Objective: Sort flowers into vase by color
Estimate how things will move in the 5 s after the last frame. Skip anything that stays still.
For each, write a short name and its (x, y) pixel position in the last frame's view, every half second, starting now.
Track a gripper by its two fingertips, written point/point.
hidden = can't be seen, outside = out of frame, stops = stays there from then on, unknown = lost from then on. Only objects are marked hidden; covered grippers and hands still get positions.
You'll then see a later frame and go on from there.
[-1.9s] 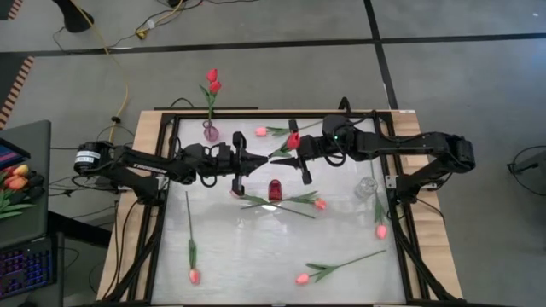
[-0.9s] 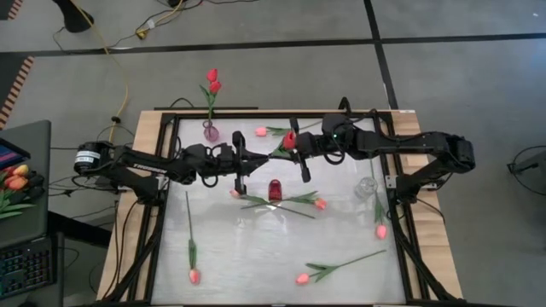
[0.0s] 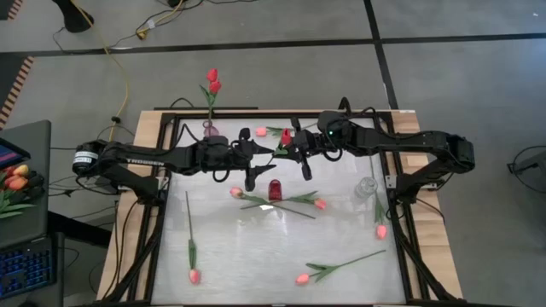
red tulip: (280, 149) (280, 150) (280, 150) (256, 126) (211, 102) (185, 91) (184, 87) (183, 82) (189, 84) (192, 86) (193, 88)
robot's left gripper: (274, 152)/(276, 165) (275, 157)/(276, 160) (276, 157)/(276, 157) (259, 137)/(259, 137) (217, 115)/(217, 116) (196, 105)/(196, 105) (190, 98)/(190, 98) (194, 97)/(194, 97) (198, 100)/(198, 100) (200, 104)/(200, 104) (200, 105)/(200, 105)
robot's right gripper: (272, 156)/(272, 155) (273, 156)/(272, 155) (274, 159)/(272, 153) (281, 159)/(279, 146) stops

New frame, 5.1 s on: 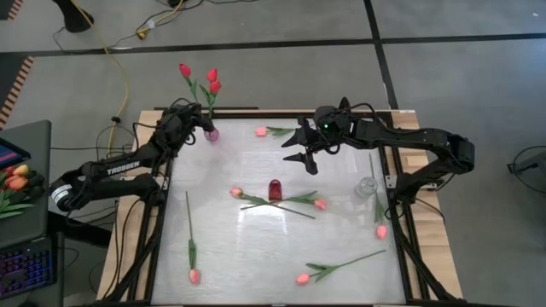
robot's left gripper: (200, 105)/(200, 105) (201, 108)/(203, 109) (203, 117)/(208, 119) (206, 130)/(211, 133) (222, 161)/(225, 166) (225, 177)/(226, 184) (226, 187)/(226, 195) (235, 189)/(235, 197) (240, 190)/(240, 198) stops
robot's right gripper: (283, 159)/(281, 146) (283, 158)/(281, 146) (283, 158)/(281, 146) (282, 158)/(281, 145) (282, 170)/(280, 158) (293, 201)/(291, 189) (299, 225)/(296, 212) (323, 258)/(317, 246) (335, 257)/(330, 247) (335, 257)/(330, 246) (306, 244)/(303, 230)

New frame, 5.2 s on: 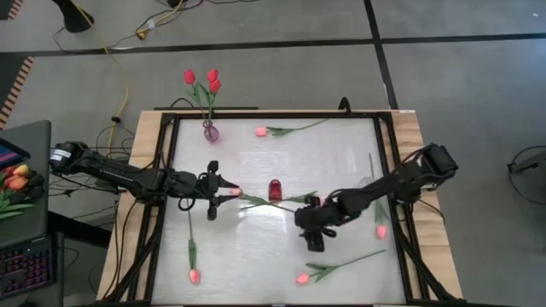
pink tulip: (265, 202) (265, 202) (265, 202) (265, 202) (264, 206) (259, 210) (253, 209) (248, 202) (244, 190) (243, 183) (242, 183)
robot's left gripper: (239, 188)/(239, 196) (239, 188)/(239, 196) (239, 188)/(239, 196) (239, 188)/(239, 196) (239, 189)/(239, 196) (239, 191)/(239, 199) (226, 187)/(224, 195) (222, 171)/(222, 179) (242, 188)/(241, 196) (253, 187)/(252, 196) (266, 187)/(265, 197)
robot's right gripper: (299, 237)/(299, 225) (295, 225)/(296, 215) (289, 217)/(290, 207) (288, 215)/(290, 208) (290, 217)/(290, 216) (289, 218)/(289, 218) (286, 214)/(286, 214) (283, 218)/(283, 218) (270, 196)/(270, 196) (269, 191)/(269, 191) (269, 191)/(269, 191)

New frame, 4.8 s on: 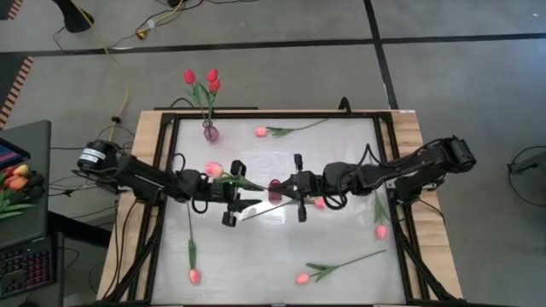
pink tulip: (242, 182) (241, 184) (241, 184) (241, 183) (248, 175) (255, 167) (262, 159) (268, 165) (270, 165) (275, 164) (280, 163)
robot's left gripper: (264, 190)/(263, 200) (266, 186)/(265, 196) (264, 186)/(264, 192) (264, 188)/(264, 188) (265, 181)/(265, 181) (263, 172)/(263, 172) (267, 168)/(267, 168) (272, 173)/(272, 173) (273, 174)/(273, 174) (278, 179)/(278, 179) (273, 176)/(274, 181)
robot's right gripper: (269, 190)/(269, 190) (269, 191)/(269, 190) (269, 191)/(269, 190) (269, 192)/(269, 189) (272, 195)/(271, 184) (283, 189)/(283, 173) (285, 181)/(286, 165) (287, 182)/(288, 167) (291, 185)/(292, 170) (303, 184)/(304, 170) (305, 184)/(306, 170)

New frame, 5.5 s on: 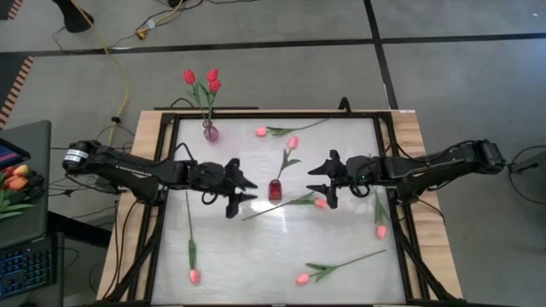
robot's left gripper: (257, 188)/(258, 197) (262, 214)/(262, 223) (278, 223)/(278, 231) (282, 220)/(282, 228) (279, 211)/(280, 219) (276, 206)/(278, 213) (272, 205)/(274, 212) (271, 211)/(272, 212) (275, 206)/(275, 206) (266, 200)/(266, 200) (260, 194)/(260, 194)
robot's right gripper: (306, 187)/(308, 173) (311, 197)/(313, 184) (325, 224)/(324, 210) (331, 234)/(329, 219) (329, 231)/(327, 217) (324, 230)/(324, 215) (320, 227)/(320, 213) (319, 227)/(320, 213) (318, 228)/(319, 214) (321, 242)/(319, 227) (325, 248)/(322, 233)

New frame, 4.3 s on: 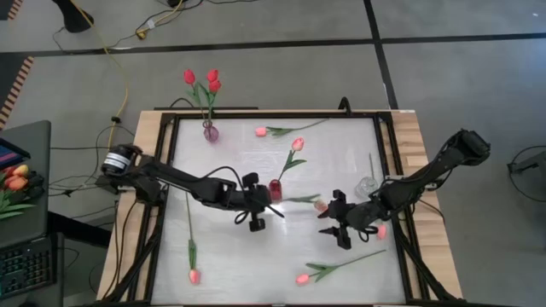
pink tulip: (293, 201) (289, 197) (285, 194) (294, 206) (304, 219) (309, 226) (309, 225) (308, 210) (299, 187) (287, 177) (287, 177)
robot's left gripper: (271, 203)/(271, 203) (263, 197)/(263, 197) (258, 197)/(258, 197) (269, 211)/(269, 211) (284, 223)/(284, 223) (285, 221)/(285, 221) (285, 221)/(285, 221) (281, 201)/(280, 210) (251, 179)/(255, 190) stops
robot's right gripper: (319, 233)/(318, 219) (325, 249)/(322, 234) (320, 242)/(318, 227) (294, 237)/(290, 220) (287, 236)/(283, 218) (287, 234)/(283, 216) (284, 223)/(284, 222) (289, 209)/(289, 208) (283, 185)/(283, 184) (277, 174)/(277, 172) (279, 173)/(279, 172)

